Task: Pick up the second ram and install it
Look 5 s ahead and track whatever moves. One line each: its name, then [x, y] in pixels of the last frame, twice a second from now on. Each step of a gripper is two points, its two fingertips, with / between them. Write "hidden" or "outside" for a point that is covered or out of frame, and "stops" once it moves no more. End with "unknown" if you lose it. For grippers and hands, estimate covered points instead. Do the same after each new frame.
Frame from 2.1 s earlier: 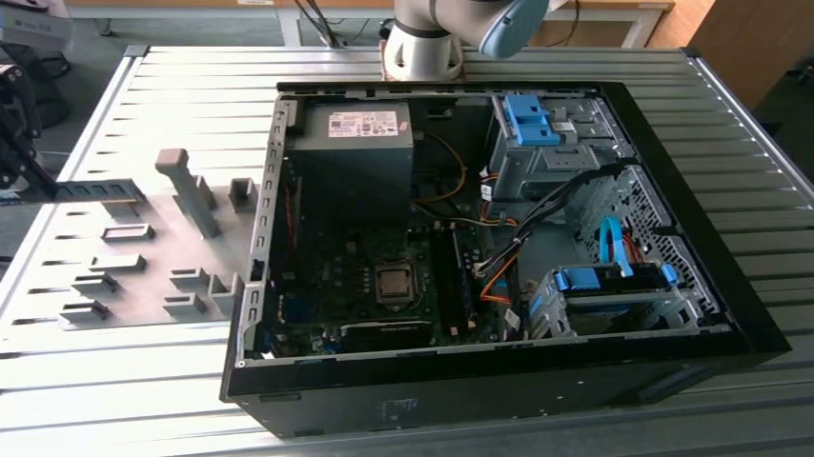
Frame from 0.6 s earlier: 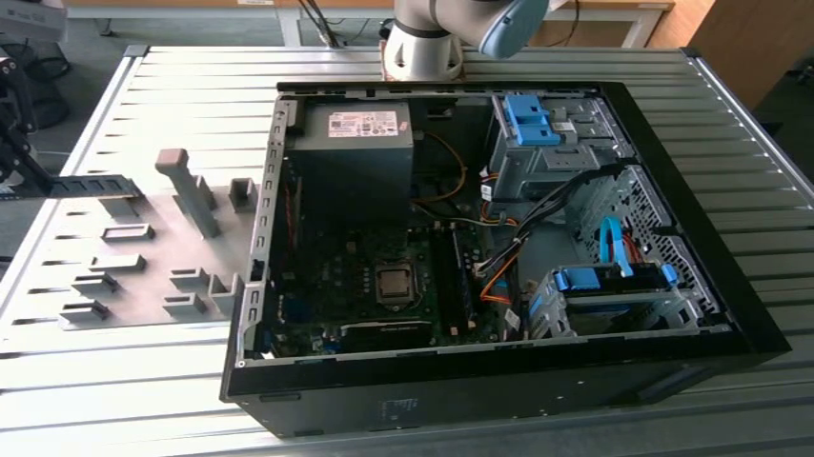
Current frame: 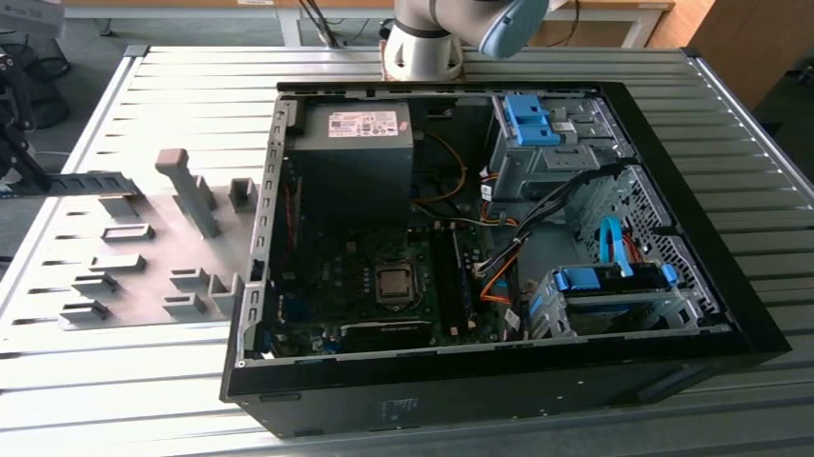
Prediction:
RAM stick: [50, 185] [48, 184] [46, 181] [43, 179] [42, 178] [40, 177] [38, 176] stops
gripper: [43, 198]/[41, 202] [41, 196]/[39, 200] [40, 194]/[38, 198] [38, 193]/[36, 197] [37, 192]/[35, 195] [36, 191]/[34, 194] stops

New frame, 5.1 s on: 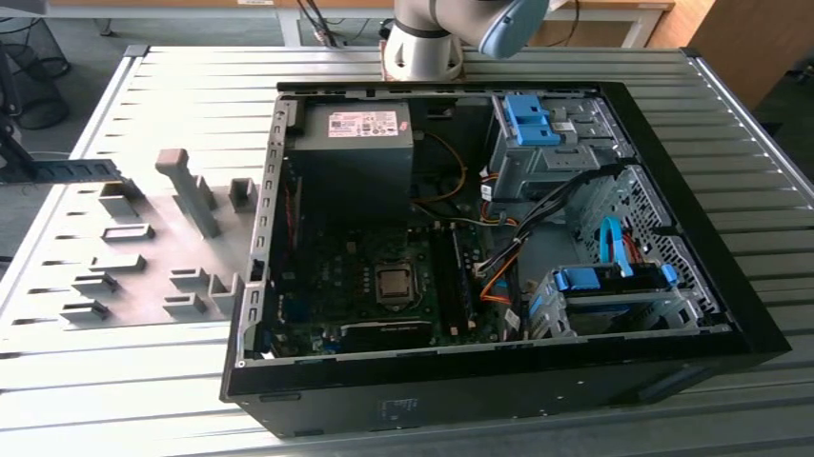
RAM stick: [34, 171] [33, 171] [32, 170] [31, 169] [30, 168] [29, 166] [26, 163] [23, 160] [20, 156] [17, 153] [14, 150]
gripper: [31, 186]/[29, 190] [31, 186]/[28, 189] [30, 185]/[27, 188] [29, 184]/[27, 188] [28, 183]/[26, 187] [27, 182]/[25, 186] [24, 180]/[22, 183] [19, 175]/[17, 179] [16, 171]/[14, 175] [12, 168]/[10, 172] [10, 166]/[8, 170]

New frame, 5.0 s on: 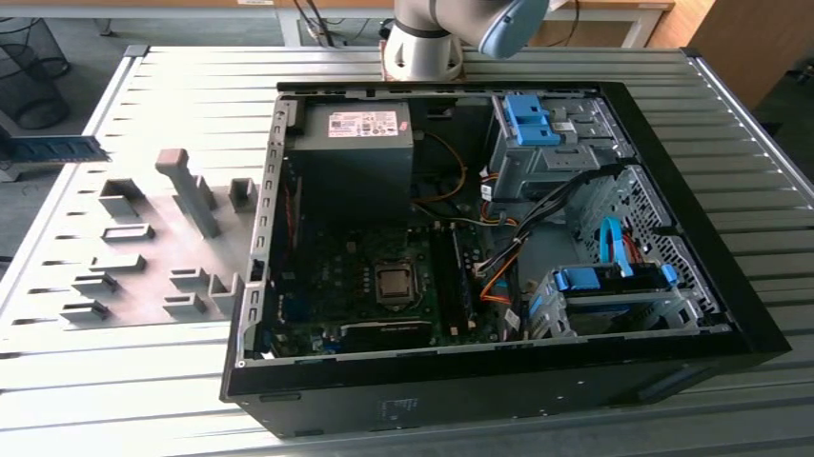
RAM stick: [14, 150] [13, 148] [12, 147] [10, 145] [9, 144] [5, 139] [4, 136] [10, 136] [20, 136] [26, 136] [31, 136]
gripper: [10, 166]/[8, 170] [9, 165]/[7, 169] [9, 164]/[6, 168] [8, 164]/[6, 168] [5, 161]/[3, 165] outside outside [5, 153]/[3, 157] [16, 153]/[13, 157] [19, 153]/[17, 157] [26, 153]/[23, 157]

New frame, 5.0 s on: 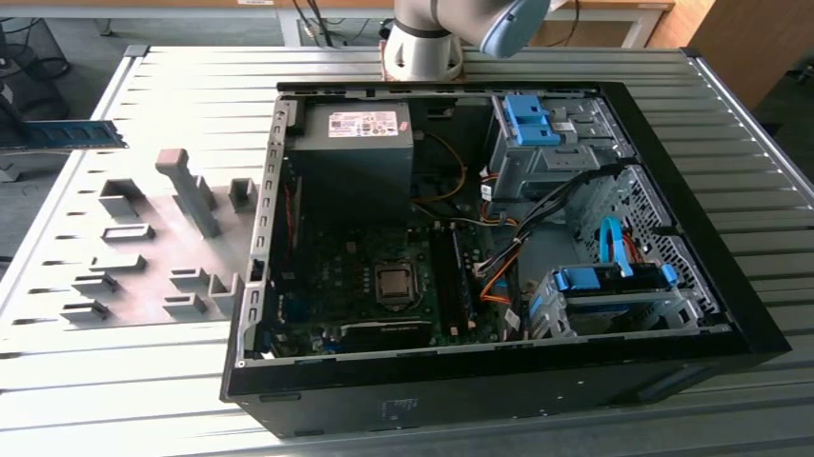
RAM stick: [31, 136] [36, 136] [40, 136] [44, 136] [48, 136] [52, 136] [56, 136] [60, 136] [64, 136] [69, 135] [74, 135]
gripper: [26, 153]/[23, 157] [30, 153]/[28, 157] [34, 153]/[32, 156] [40, 153]/[38, 156] [44, 153]/[41, 156] [46, 153]/[44, 157] [48, 153]/[46, 157] [51, 153]/[49, 156] [58, 153]/[56, 156] [64, 152]/[62, 156] [69, 152]/[67, 156]

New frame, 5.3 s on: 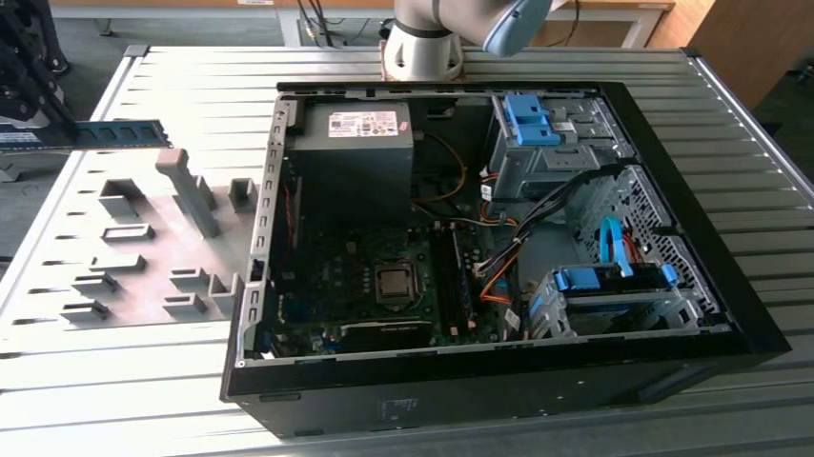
RAM stick: [78, 135] [81, 135] [85, 135] [89, 135] [93, 135] [97, 135] [100, 135] [104, 135] [107, 135] [109, 135] [118, 135]
gripper: [72, 152]/[70, 156] [76, 152]/[74, 156] [80, 152]/[78, 156] [84, 152]/[82, 156] [88, 152]/[86, 156] [91, 152]/[89, 156] [95, 152]/[93, 155] [98, 152]/[96, 155] [101, 152]/[100, 155] [106, 151]/[104, 155] [114, 151]/[112, 155]

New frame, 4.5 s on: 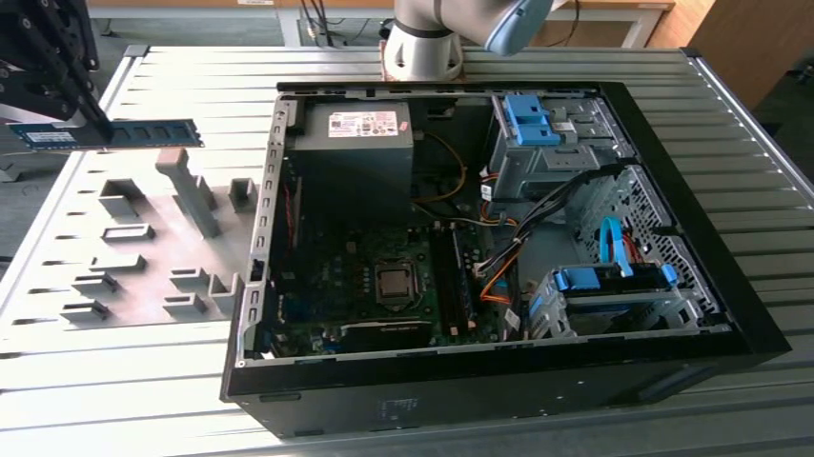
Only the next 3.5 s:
RAM stick: [109, 135] [118, 135] [125, 135] [132, 135] [141, 135] [149, 134] [157, 133] [166, 133]
gripper: [106, 151]/[104, 155] [114, 151]/[112, 155] [122, 151]/[120, 155] [128, 151]/[127, 155] [136, 151]/[135, 155] [145, 151]/[143, 154] [152, 150]/[151, 154] [161, 150]/[160, 154]

